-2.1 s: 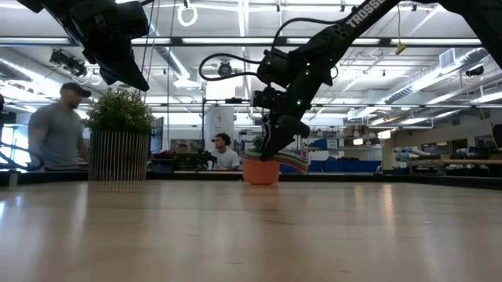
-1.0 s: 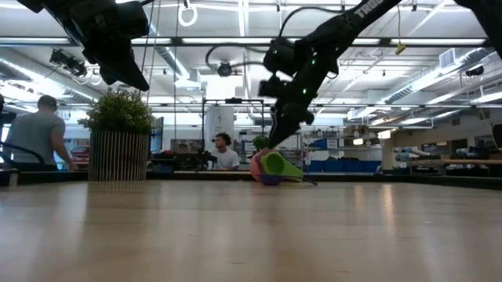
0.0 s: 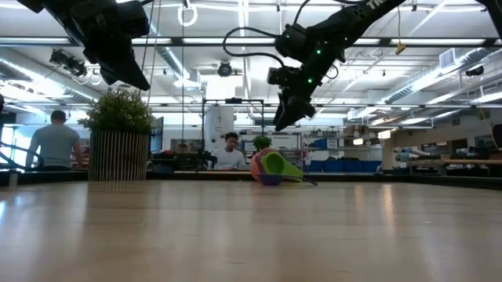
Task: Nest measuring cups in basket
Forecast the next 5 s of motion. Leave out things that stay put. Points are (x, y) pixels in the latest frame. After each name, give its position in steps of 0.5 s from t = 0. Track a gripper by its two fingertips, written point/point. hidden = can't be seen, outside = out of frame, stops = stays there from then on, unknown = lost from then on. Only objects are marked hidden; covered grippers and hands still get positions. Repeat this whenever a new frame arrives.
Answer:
robot's left gripper: (149, 89)/(149, 88) (150, 88)/(150, 87) (155, 83)/(155, 82) (157, 81)/(157, 80) (163, 75)/(162, 75) stops
robot's right gripper: (277, 131)/(275, 124) (275, 142)/(274, 135) (274, 157)/(272, 149) (270, 153)/(268, 144) (272, 154)/(270, 145) (268, 153)/(267, 145) (269, 161)/(268, 154) (269, 161)/(269, 155) (268, 159)/(268, 156) (263, 157)/(262, 154) (262, 158)/(262, 155)

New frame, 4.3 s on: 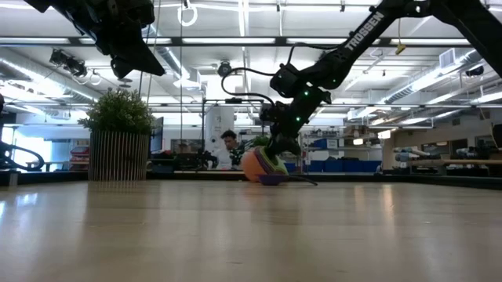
nested colourful measuring cups: (263, 164) (267, 163) (271, 161) (275, 157) (290, 141) (307, 126) (325, 112) (356, 98) (404, 70) (460, 35) (478, 22)
robot's right gripper: (265, 157)/(265, 154) (262, 157)/(262, 155) (267, 154)/(266, 152) (277, 149)/(276, 147) (293, 134)/(292, 133) (307, 119)/(307, 118) (325, 106)/(324, 106) (351, 97)/(349, 97) (388, 72)/(387, 75) (457, 43)/(454, 48) (488, 26)/(483, 33)

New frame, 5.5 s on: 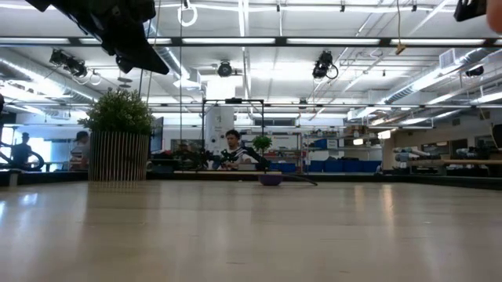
robot's left gripper: (169, 72)/(169, 72) (169, 72)/(169, 72) (169, 72)/(169, 72) (169, 72)/(169, 72) (169, 72)/(169, 72) (169, 73)/(169, 72) (169, 73)/(169, 72) (169, 73)/(169, 72) (169, 72)/(169, 72) (173, 63)/(173, 62) (171, 66)/(172, 65)
robot's right gripper: outside outside outside outside outside outside outside outside outside outside/(442, 8) (302, 41)/(307, 51)

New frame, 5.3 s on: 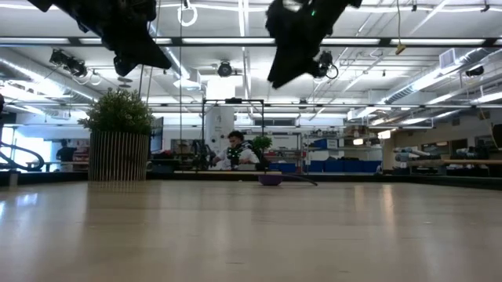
small purple measuring cup: (278, 179) (278, 179) (280, 179) (281, 179) (282, 179) (283, 179) (286, 173) (296, 146) (347, 99) (398, 52) hidden
robot's right gripper: (270, 78)/(274, 85) (270, 149)/(275, 152) (266, 166)/(270, 166) (268, 168)/(272, 168) (271, 183)/(274, 183) (268, 182)/(269, 182) (269, 169)/(269, 169) (282, 145)/(282, 145) (309, 109)/(309, 109) (382, 45)/(381, 46) outside

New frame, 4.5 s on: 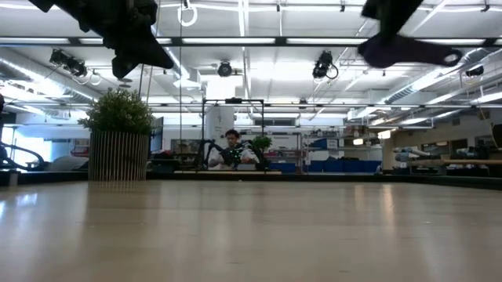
robot's left gripper: (173, 66)/(174, 65) (172, 67)/(173, 66) (167, 74)/(167, 73) (162, 79)/(163, 78) stops
robot's right gripper: (382, 45)/(381, 46) outside outside outside outside outside outside outside outside stops

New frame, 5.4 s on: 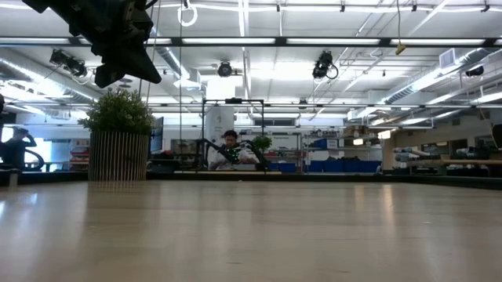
robot's left gripper: (160, 82)/(161, 81) (160, 82)/(161, 81) (159, 81)/(160, 80) (153, 76)/(153, 74) (161, 29)/(160, 27) outside outside outside outside (91, 11)/(90, 10) (95, 27)/(94, 26)
robot's right gripper: outside outside outside outside outside outside outside outside (436, 9)/(436, 9) (432, 40)/(432, 40) (438, 65)/(438, 65)

